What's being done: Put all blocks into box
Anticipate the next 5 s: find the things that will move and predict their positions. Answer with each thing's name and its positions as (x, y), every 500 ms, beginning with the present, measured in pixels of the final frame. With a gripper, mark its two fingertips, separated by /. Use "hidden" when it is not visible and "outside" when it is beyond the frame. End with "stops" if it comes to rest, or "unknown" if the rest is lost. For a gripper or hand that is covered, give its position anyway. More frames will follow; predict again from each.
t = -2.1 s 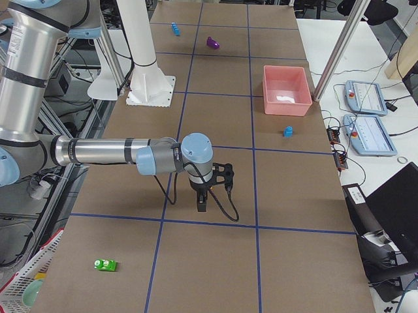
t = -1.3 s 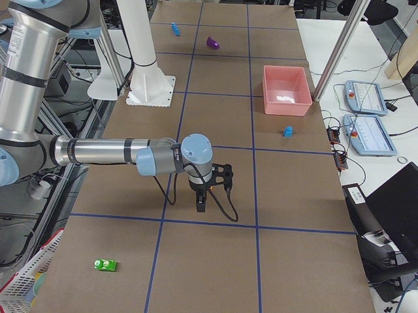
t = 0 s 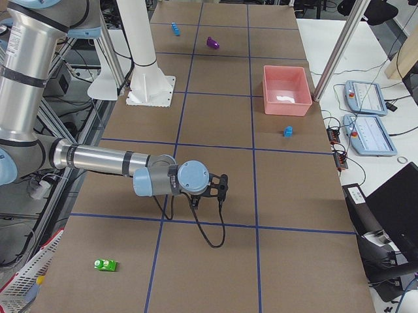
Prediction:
orange block: hidden (205, 183) (205, 183) (205, 183) (206, 182) (211, 170) (233, 142) (262, 108) (279, 92) (290, 83) (282, 90)
robot's left gripper: outside outside outside outside outside outside (225, 5)/(223, 7) (223, 18)/(219, 21) (219, 25)/(215, 28) (217, 28)/(212, 32) (216, 33)/(210, 38)
robot's right gripper: (199, 181)/(195, 203) (215, 166)/(212, 185) (212, 167)/(212, 184) (207, 173)/(207, 189) (203, 178)/(203, 192) (204, 172)/(204, 179) (226, 141)/(225, 147) (257, 108)/(256, 113) (282, 86)/(282, 91) (286, 82)/(286, 86) (282, 82)/(282, 87)

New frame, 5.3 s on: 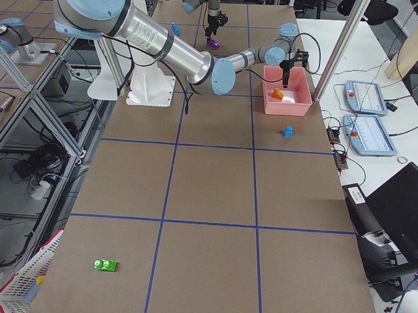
purple block: (213, 43) (214, 44) (214, 44) (230, 44) (252, 44) hidden hidden hidden (283, 83) stops
small blue block: (288, 132) (288, 132) (288, 132) (288, 132) (288, 132) (292, 126) (299, 115) (301, 99) (297, 92) (297, 102) (297, 102)
robot's left gripper: (215, 36)/(209, 41) (214, 40)/(208, 45) (213, 45)/(211, 47) (228, 43)/(226, 45) (253, 44)/(252, 46) (276, 50)/(275, 53) (285, 64)/(285, 67) (286, 63)/(286, 70) (275, 51)/(274, 57) (245, 33)/(240, 39) (221, 22)/(214, 28)
robot's right gripper: (285, 78)/(284, 88) (295, 87)/(294, 99) (295, 108)/(295, 120) (291, 121)/(290, 133) (287, 128)/(286, 139) (288, 131)/(288, 136) (297, 119)/(298, 123) (306, 95)/(306, 99) (294, 81)/(293, 86) (288, 73)/(286, 84) (283, 68)/(281, 79)

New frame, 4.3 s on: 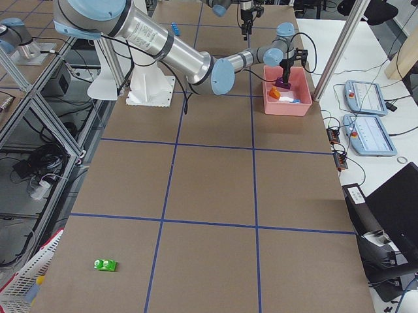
long blue block: (175, 29) (175, 29) (175, 29) (175, 29) (175, 29) (175, 29) (175, 29) (175, 29) (175, 29) (194, 34) (214, 40)
robot's left gripper: (256, 39)/(252, 45) (228, 24)/(222, 29) (210, 22)/(202, 27) (194, 27)/(185, 31) (184, 26)/(175, 29) (180, 28)/(171, 31) (180, 29)/(171, 31) (177, 31)/(173, 32) (177, 32)/(174, 33) (188, 41)/(186, 42) (211, 46)/(209, 48)
robot's right gripper: (289, 77)/(287, 87) (286, 65)/(284, 77) (276, 83)/(274, 96) (257, 122)/(256, 136) (245, 135)/(245, 151) (244, 139)/(243, 155) (242, 147)/(242, 163) (228, 164)/(228, 181) (202, 184)/(201, 203) (178, 205)/(176, 226) (161, 228)/(159, 250)

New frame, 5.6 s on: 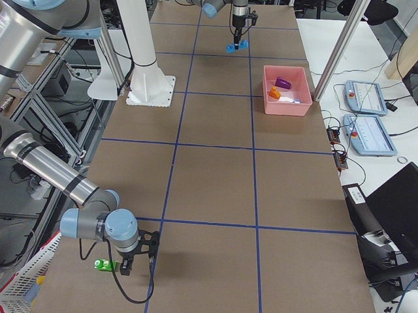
long blue block: (237, 46) (253, 50) (269, 54) (283, 62) (286, 81) (288, 91) stops
green block: (106, 265) (105, 265) (104, 266) (107, 264) (127, 255) (176, 224) (250, 175) (281, 141) (282, 119) (283, 99) (281, 100)
robot's left gripper: (240, 49)/(239, 52) (259, 52)/(259, 54) (271, 56)/(272, 58) (282, 59)/(283, 62) (290, 63)/(291, 65) (288, 51)/(290, 58) (285, 21)/(284, 29) outside outside outside outside
robot's right gripper: (133, 245)/(127, 269) (116, 249)/(108, 273) (109, 254)/(102, 278) (104, 259)/(98, 278) (110, 256)/(107, 265) (177, 232)/(176, 241) (254, 179)/(254, 186) (283, 117)/(283, 123) (286, 86)/(285, 90) (288, 75)/(286, 85) (300, 76)/(297, 89)

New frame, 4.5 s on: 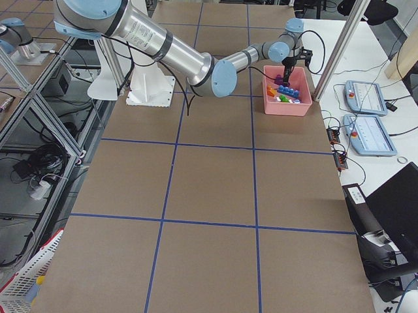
robot's right gripper: (288, 76)/(286, 85) (299, 74)/(296, 87) (289, 118)/(288, 134) (262, 167)/(263, 187) (234, 186)/(234, 208) (225, 195)/(224, 217) (225, 200)/(224, 222) (226, 199)/(225, 222) (223, 198)/(220, 220) (219, 199)/(215, 222) (220, 195)/(217, 217)

